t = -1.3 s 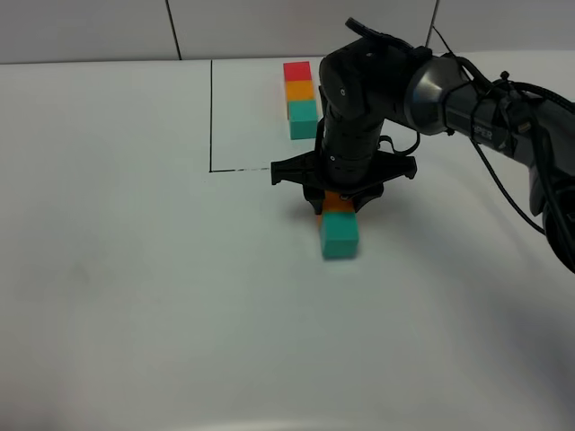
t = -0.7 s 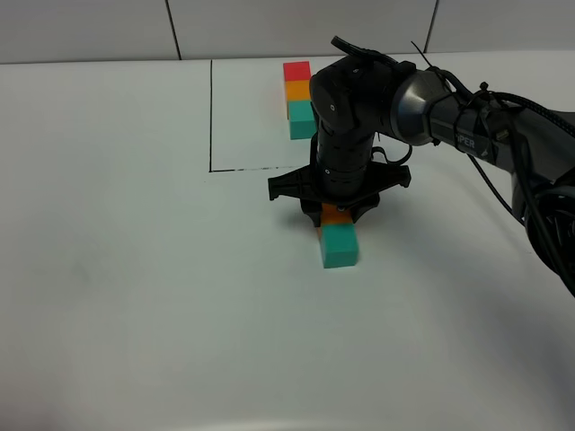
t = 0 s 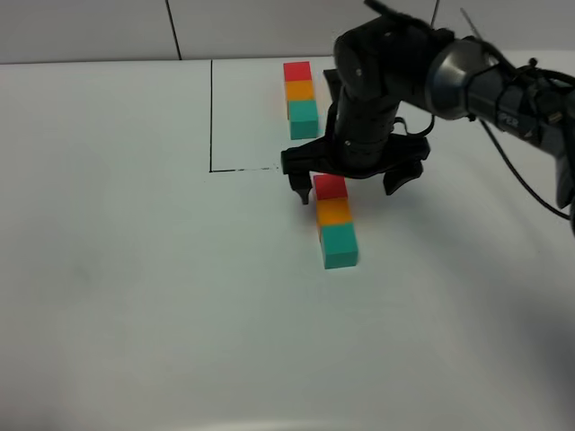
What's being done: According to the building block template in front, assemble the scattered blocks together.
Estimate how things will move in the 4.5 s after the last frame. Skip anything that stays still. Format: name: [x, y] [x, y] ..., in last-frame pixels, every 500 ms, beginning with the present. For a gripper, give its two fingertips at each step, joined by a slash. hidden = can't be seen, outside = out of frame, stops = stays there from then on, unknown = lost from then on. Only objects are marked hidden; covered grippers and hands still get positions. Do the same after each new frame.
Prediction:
black robot gripper: [305, 203]/[388, 193] [418, 156]/[467, 155] [504, 121]/[527, 126] outside outside outside outside outside outside outside

